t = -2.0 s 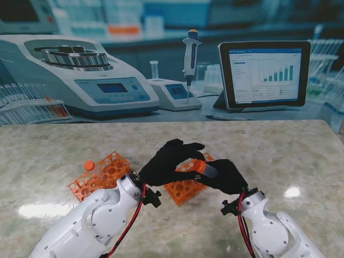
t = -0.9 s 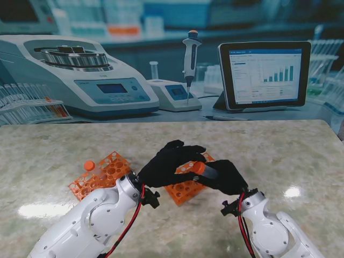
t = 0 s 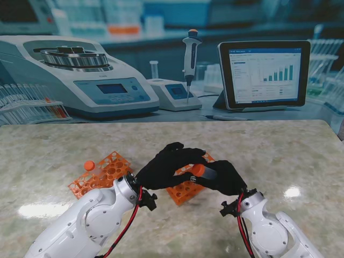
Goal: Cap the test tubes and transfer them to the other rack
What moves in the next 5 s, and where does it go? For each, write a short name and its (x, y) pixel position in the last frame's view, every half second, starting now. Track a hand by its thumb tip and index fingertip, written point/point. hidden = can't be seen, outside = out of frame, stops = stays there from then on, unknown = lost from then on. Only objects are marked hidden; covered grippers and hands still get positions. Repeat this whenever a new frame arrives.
left black-gloved robot hand: (193, 175)/(207, 164) (189, 170)/(211, 169) (193, 174)/(207, 165) (197, 179)/(203, 161) (199, 178)/(202, 161) (202, 177)/(203, 161) (201, 177)/(205, 161) (199, 177)/(207, 162) (198, 178)/(208, 164) (195, 178)/(209, 169) (195, 178)/(209, 177)

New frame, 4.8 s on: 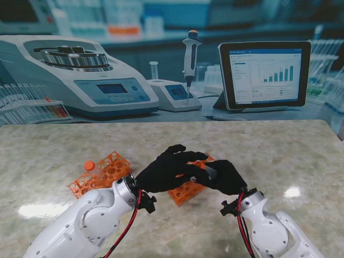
clear test tube with orange cap: (207, 173) (208, 172) (208, 172) (208, 174) (208, 174) (208, 175) (206, 175) (202, 174) (197, 175) (191, 176) (182, 177)
left black-gloved robot hand: (192, 177)/(208, 177) (199, 179)/(211, 176) (204, 180)/(214, 176) (205, 180)/(213, 178) (206, 181)/(212, 180) (206, 180)/(211, 180) (205, 180)/(209, 180) (200, 179)/(203, 178) (196, 180)/(198, 180) (190, 180)/(192, 181) (181, 180)/(182, 181)
right black-gloved robot hand: (191, 179)/(204, 164) (195, 180)/(204, 164) (198, 181)/(204, 164) (198, 182)/(205, 165) (197, 183)/(205, 166) (195, 183)/(205, 166) (192, 183)/(203, 165) (190, 182)/(199, 163) (188, 183)/(195, 159) (189, 182)/(191, 155) (190, 178)/(186, 157)

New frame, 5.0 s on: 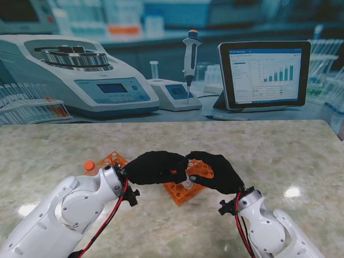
clear test tube with orange cap: (181, 177) (169, 175) (157, 172) (148, 170) (137, 167) (124, 166) (116, 166) (113, 168) (110, 168) (110, 167) (112, 164)
left black-gloved robot hand: (180, 180)/(181, 181) (168, 177)/(169, 178) (157, 174)/(158, 176) (148, 171)/(150, 173) (137, 169)/(139, 170) (124, 167)/(127, 168) (116, 167)/(120, 167) (113, 168)/(117, 169) (111, 169)/(115, 169) (111, 167)/(115, 167) (112, 163)/(117, 163)
right black-gloved robot hand: (190, 178)/(186, 157) (190, 177)/(186, 159) (187, 174)/(181, 162) (183, 168)/(177, 160) (183, 160)/(177, 153) (186, 161)/(180, 155) (189, 163)/(183, 157) (190, 164)/(184, 157) stops

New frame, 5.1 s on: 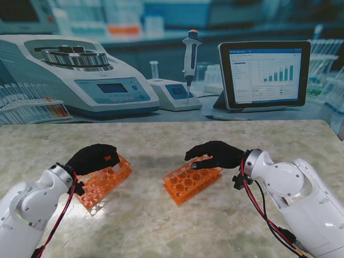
left black-gloved robot hand: (112, 163)/(118, 162) (115, 160)/(120, 159) (114, 157)/(120, 156) (116, 157)/(122, 155) (117, 156)/(123, 154) (117, 156)/(123, 154) (117, 159)/(123, 160) (120, 164)/(126, 160) (125, 160)/(130, 153) (134, 158)/(138, 149) (147, 159)/(150, 149)
right black-gloved robot hand: (190, 166)/(185, 160) (191, 167)/(185, 160) (191, 167)/(185, 161) (192, 167)/(186, 161) (192, 167)/(187, 161) (192, 168)/(187, 161) (192, 168)/(187, 161) (193, 168)/(187, 161) (195, 168)/(189, 161) (197, 169)/(192, 161) (201, 170)/(197, 161)

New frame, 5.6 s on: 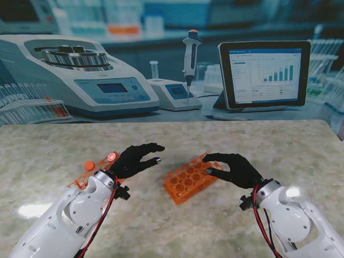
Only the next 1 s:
right black-gloved robot hand: (206, 171)/(203, 160) (208, 172)/(206, 163) (211, 174)/(209, 165)

